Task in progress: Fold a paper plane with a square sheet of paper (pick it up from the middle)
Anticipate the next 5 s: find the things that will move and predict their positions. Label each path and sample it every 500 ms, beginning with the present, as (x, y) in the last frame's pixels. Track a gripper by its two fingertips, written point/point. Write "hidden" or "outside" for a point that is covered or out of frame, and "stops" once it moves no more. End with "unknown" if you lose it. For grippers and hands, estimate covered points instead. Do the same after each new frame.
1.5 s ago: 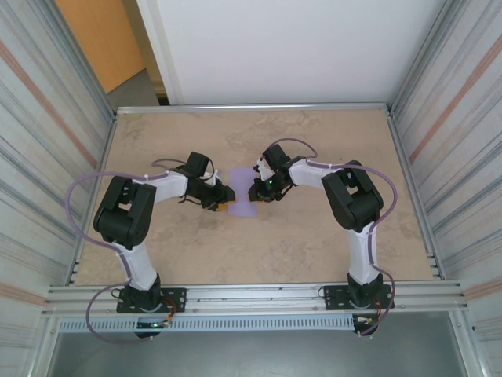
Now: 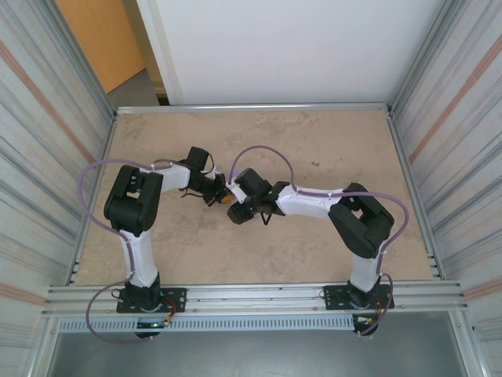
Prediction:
robot's left gripper: (235, 197)/(235, 197) (235, 197)/(235, 197) (233, 197)/(235, 195) (224, 189)/(228, 184) (235, 192)/(237, 190) (235, 193)/(236, 192) (235, 193)/(236, 192) (235, 193)/(236, 192) (235, 193)/(236, 192) (232, 190)/(235, 188) (235, 211)/(236, 210)
robot's right gripper: (233, 213)/(242, 205) (236, 209)/(244, 201) (240, 206)/(240, 206) (238, 211)/(238, 211) (237, 216)/(237, 216) (244, 210)/(244, 210) stops

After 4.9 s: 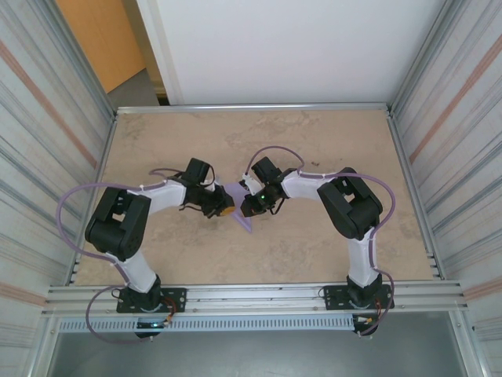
robot's right gripper: (243, 214)/(244, 213) (242, 214)/(244, 213) (242, 214)/(244, 213) (242, 214)/(244, 213) (241, 212)/(246, 211) (243, 209)/(245, 208) (238, 220)/(239, 220) (240, 221)/(241, 221) (240, 221)/(241, 221) (248, 229)/(249, 229) (252, 228)/(253, 228)

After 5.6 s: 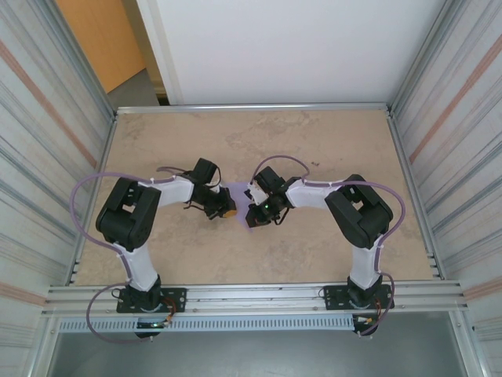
robot's left gripper: (235, 211)/(236, 211) (239, 211)/(239, 211) (242, 212)/(242, 212) (240, 213)/(240, 213) (222, 201)/(223, 201) (214, 193)/(218, 190) (223, 208)/(228, 203) (227, 206)/(230, 203) (230, 202)/(232, 199) (232, 199)/(232, 199) (235, 196)/(235, 195)
robot's right gripper: (248, 224)/(249, 224) (248, 224)/(249, 224) (248, 224)/(249, 224) (249, 225)/(250, 225) (249, 225)/(250, 224) (243, 212)/(248, 212) (247, 207)/(252, 208) (247, 207)/(252, 208) (248, 207)/(252, 207) (247, 203)/(255, 203) (242, 207)/(251, 202)

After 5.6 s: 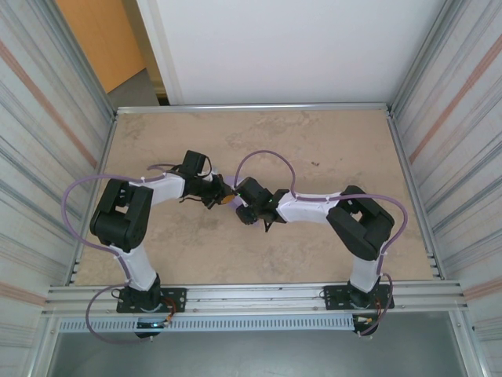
robot's left gripper: (234, 197)/(234, 196) (234, 197)/(234, 196) (225, 190)/(228, 186) (223, 201)/(229, 194) (231, 205)/(237, 199) (235, 204)/(240, 198) (236, 206)/(242, 200) stops

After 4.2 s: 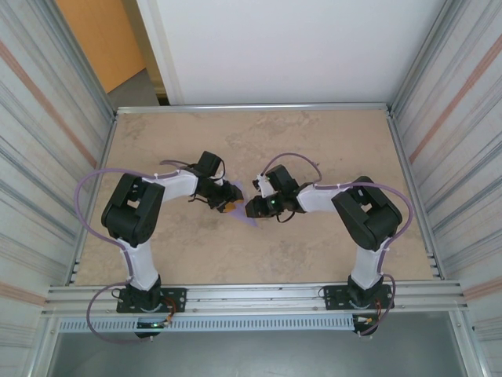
robot's left gripper: (235, 208)/(242, 203) (235, 208)/(242, 203) (235, 205)/(242, 200) (237, 194)/(240, 192) (237, 195)/(239, 194) (238, 198)/(240, 197) stops
robot's right gripper: (245, 213)/(250, 212) (247, 215)/(250, 214) (248, 215)/(250, 215) (248, 215)/(250, 215) (248, 215)/(250, 215) (247, 214)/(250, 215) (248, 214)/(252, 215) (251, 217)/(254, 217) (252, 217)/(254, 217) (252, 217)/(254, 218) (254, 212)/(260, 213)

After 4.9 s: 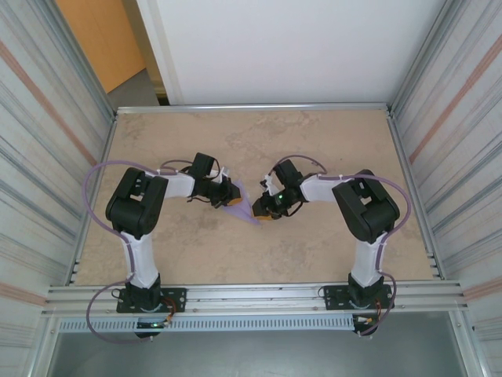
robot's right gripper: (252, 215)/(257, 216) (244, 204)/(253, 204) (247, 208)/(254, 208) (249, 209)/(254, 209) (250, 209)/(254, 209) (249, 208)/(254, 208) (246, 206)/(249, 206) (244, 210)/(246, 210) (246, 212)/(248, 213) (250, 219)/(252, 219) (254, 223)/(257, 223)

